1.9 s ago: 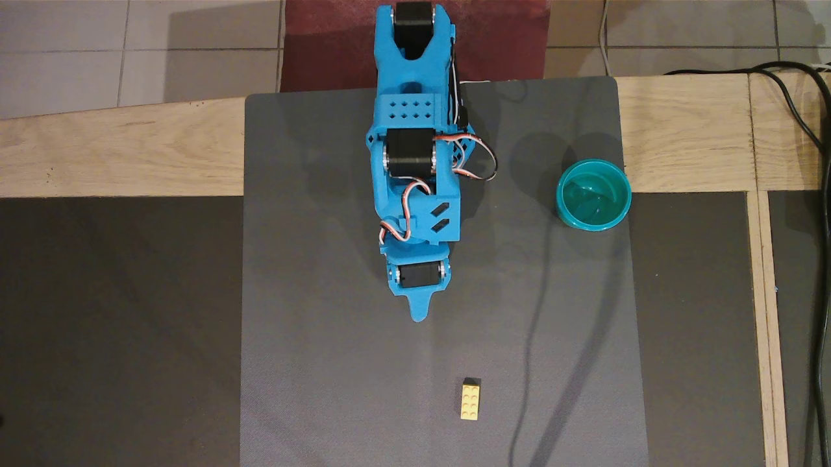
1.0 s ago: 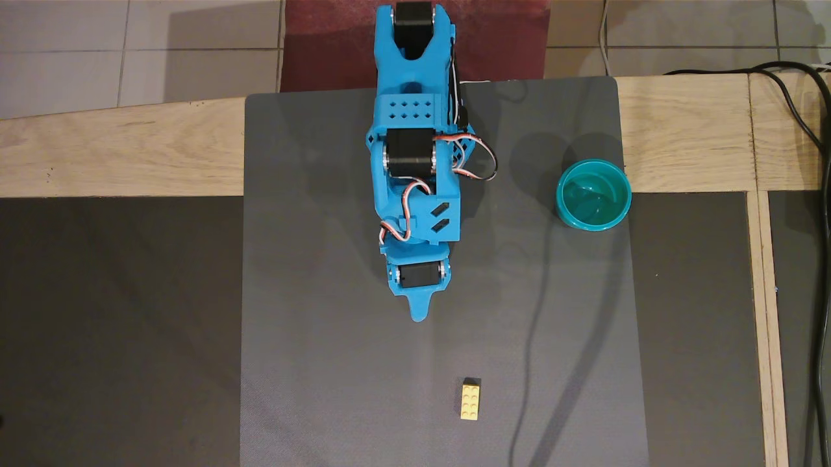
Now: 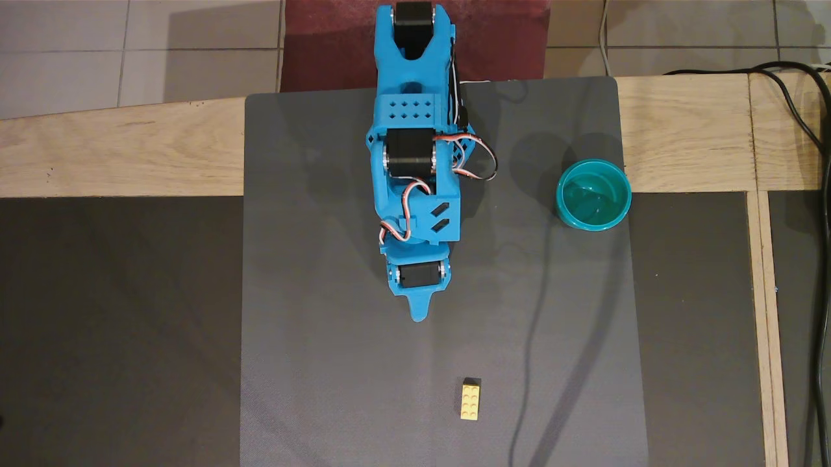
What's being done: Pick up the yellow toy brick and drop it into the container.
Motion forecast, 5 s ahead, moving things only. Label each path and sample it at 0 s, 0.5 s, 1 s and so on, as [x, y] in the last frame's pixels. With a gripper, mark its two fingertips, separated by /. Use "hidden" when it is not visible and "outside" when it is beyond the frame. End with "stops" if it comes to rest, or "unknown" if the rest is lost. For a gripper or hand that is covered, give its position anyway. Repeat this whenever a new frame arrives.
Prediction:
blue robot gripper: [419, 319]/[419, 313] [419, 319]/[419, 313] [419, 319]/[419, 313] [419, 319]/[419, 313] [418, 327]/[418, 320] [416, 337]/[416, 330] [413, 336]/[413, 330] [450, 345]/[448, 339] [477, 374]/[467, 367] [487, 387]/[468, 382] [490, 386]/[461, 386]

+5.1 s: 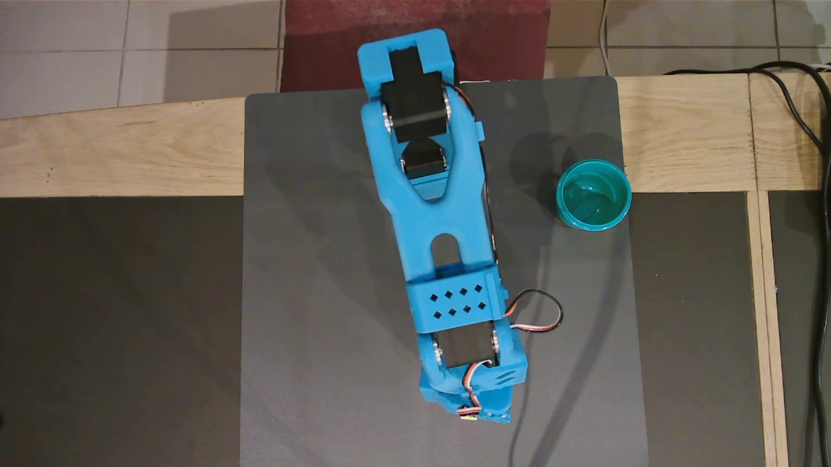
yellow toy brick: [470, 401] [470, 401] [470, 401] hidden hidden hidden hidden hidden [592, 285] [594, 258] [597, 225]
blue robot gripper: [491, 385]/[460, 387] [491, 384]/[456, 385] [479, 385]/[444, 387] [481, 390]/[448, 391] [484, 395]/[452, 395] [479, 396]/[458, 396] [478, 396]/[458, 396] [493, 394]/[474, 397] [584, 299]/[562, 305] [605, 253]/[581, 260] [607, 219]/[584, 228]

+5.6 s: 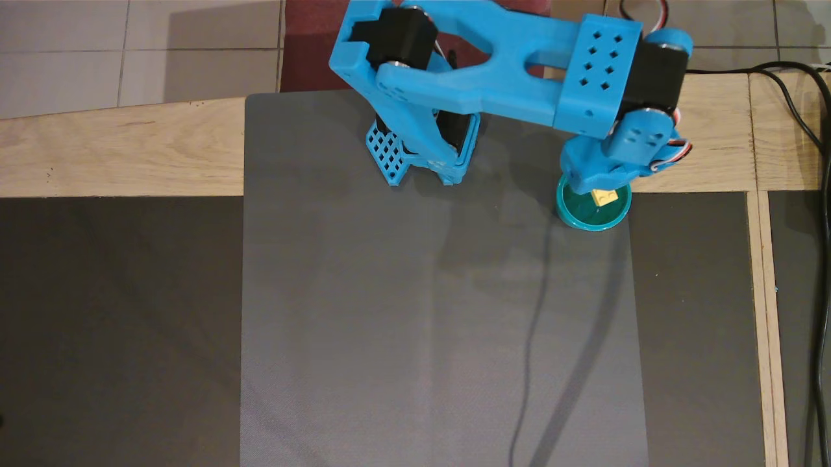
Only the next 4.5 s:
yellow toy brick: [600, 184] [589, 189] [587, 189] hidden [586, 205] stops
blue robot gripper: [610, 179]/[587, 188] [599, 182]/[577, 192] [601, 189]/[577, 200] [571, 245]/[551, 250] [485, 320]/[479, 311] [432, 261]/[431, 254] [427, 309]/[427, 303] [434, 313]/[432, 306] stops

